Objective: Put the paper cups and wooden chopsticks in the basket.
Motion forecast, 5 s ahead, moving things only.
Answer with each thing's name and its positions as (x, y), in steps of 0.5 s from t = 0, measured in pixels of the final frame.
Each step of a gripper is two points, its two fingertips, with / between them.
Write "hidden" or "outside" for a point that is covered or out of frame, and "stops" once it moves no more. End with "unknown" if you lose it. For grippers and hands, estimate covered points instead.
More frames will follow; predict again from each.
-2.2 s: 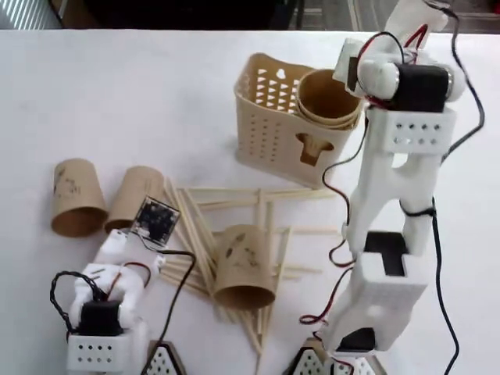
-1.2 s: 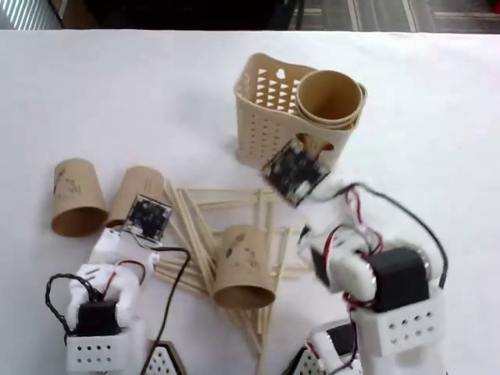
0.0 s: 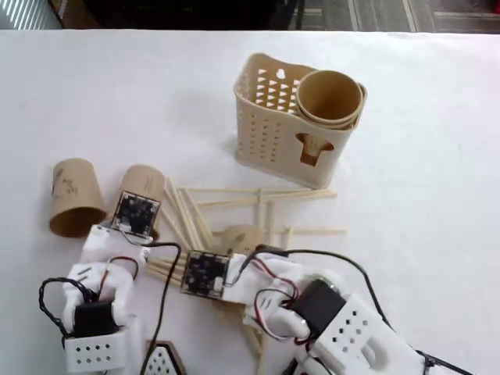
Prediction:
brown paper cup: (244, 267) (237, 269) (249, 245) (253, 241) (256, 240) (256, 241) (257, 239) (262, 212) (286, 133) (317, 80) (331, 82)
brown paper cup: (77, 198) (77, 198) (77, 198) (77, 198) (77, 198) (77, 198) (74, 193) (63, 182) (60, 181) (64, 187) (65, 188)
left gripper: (124, 247)/(132, 249) (124, 247)/(132, 249) (123, 247)/(130, 249) (73, 230)/(97, 242) (45, 217)/(78, 234) (51, 209)/(82, 223) (55, 202)/(77, 210) (42, 198)/(57, 204) (35, 201)/(50, 207) (37, 206)/(53, 211) (38, 207)/(54, 213)
right gripper: (245, 289)/(262, 252) (255, 270)/(266, 255) (268, 234)/(277, 227) (273, 232)/(282, 226) (276, 232)/(285, 226) (276, 233)/(285, 227) (277, 230)/(287, 224) (287, 205)/(298, 200) (317, 131)/(328, 128) (345, 84)/(357, 84) (351, 87)/(364, 88)

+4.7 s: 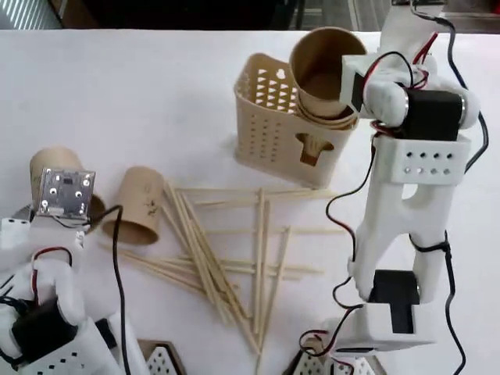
brown paper cup: (328, 73) (331, 84) (331, 89) (330, 94) stops
brown paper cup: (65, 188) (92, 176) (159, 144) (225, 113) (278, 97) (311, 104) (325, 103) (339, 80) (331, 91) stops
left gripper: (38, 207)/(54, 213) (63, 193)/(78, 198) (124, 157)/(137, 163) (185, 121)/(196, 128) (238, 102)/(247, 109) (278, 106)/(287, 113) (300, 96)/(309, 102) (306, 77)/(325, 87) (286, 66)/(311, 80) (219, 84)/(245, 102) (152, 152)/(178, 176)
right gripper: (354, 78)/(365, 79) (356, 98)/(370, 99) (370, 124)/(385, 127) (384, 150)/(400, 154) (392, 166)/(409, 170) stops

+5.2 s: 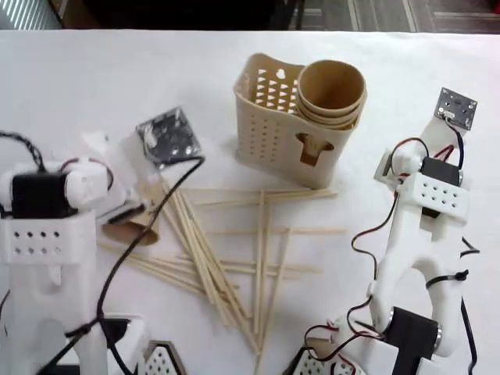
brown paper cup: (330, 97) (330, 97) (330, 97) (330, 97) (330, 97) (330, 97) (330, 97) (331, 94) (334, 89) (334, 87) (332, 92)
brown paper cup: (134, 205) (134, 205) (129, 201) (127, 206) (130, 203) (151, 185) (172, 168) (214, 145) (270, 117) (312, 96) (313, 95)
left gripper: (125, 180)/(152, 205) (119, 197)/(138, 227) (110, 187)/(131, 222) (109, 185)/(129, 219) (107, 202)/(125, 225) (124, 186)/(141, 206) (141, 170)/(156, 188) (183, 145)/(196, 160) (240, 112)/(251, 124) (283, 86)/(292, 95) (286, 85)/(295, 94)

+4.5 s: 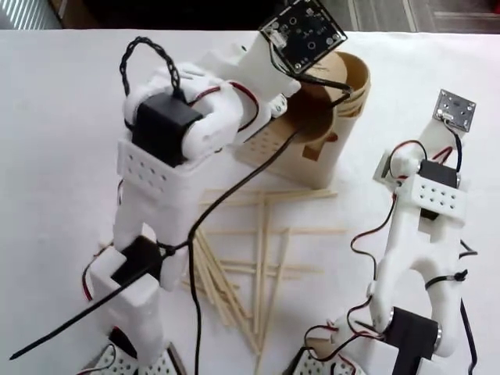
brown paper cup: (334, 87) (332, 92) (330, 97) stops
brown paper cup: (336, 82) (334, 87) (332, 92) stops
brown paper cup: (312, 96) (313, 95) (315, 93) (331, 86) (344, 79) (335, 80) (339, 80) (339, 79) (332, 79) (329, 76) (327, 75)
left gripper: (283, 86)/(292, 95) (286, 85)/(295, 94) (289, 84)/(299, 93) (305, 79)/(317, 87) (312, 67)/(330, 74) (293, 51)/(311, 58) (290, 46)/(306, 51) (294, 46)/(307, 52) (298, 38)/(311, 44) (311, 48)/(326, 55) (318, 51)/(331, 58)

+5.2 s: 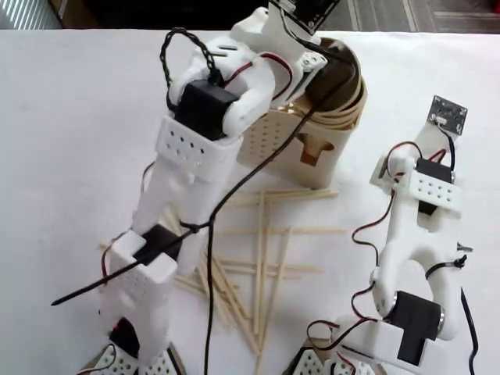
brown paper cup: (328, 77) (328, 82) (331, 86) (332, 87) (333, 87) (333, 86) (333, 86) (332, 89) stops
left gripper: (320, 47)/(334, 53) (337, 31)/(351, 34) (326, 35)/(339, 38) (275, 44)/(287, 48) (197, 57)/(208, 61) (119, 70)/(130, 75) (94, 139)/(105, 143) (104, 188)/(115, 192) (102, 199)/(113, 202) (84, 205)/(95, 206) (78, 208)/(89, 210)
right gripper: (385, 174)/(402, 179) (385, 174)/(402, 179) (385, 174)/(402, 179) (390, 169)/(406, 173) (399, 159)/(413, 164) (408, 150)/(420, 154) (354, 112)/(366, 113) (325, 97)/(336, 97) (305, 119)/(317, 117) (247, 162)/(262, 155) (223, 205)/(240, 192)

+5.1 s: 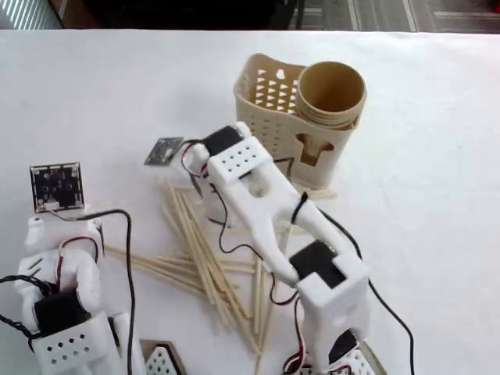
wooden chopstick: (243, 190) (243, 190) (238, 191) (228, 200) (213, 182) (224, 91) (248, 66) (264, 100) (262, 114) stops
right gripper: (219, 214)/(236, 200) (214, 209)/(233, 191) (219, 200)/(230, 187) (219, 200)/(225, 193) (209, 184)/(216, 178) (211, 73)/(219, 70) (240, 58)/(249, 55) (259, 59)/(275, 56) (270, 150)/(287, 144) (275, 223)/(294, 214) (285, 235)/(304, 225)

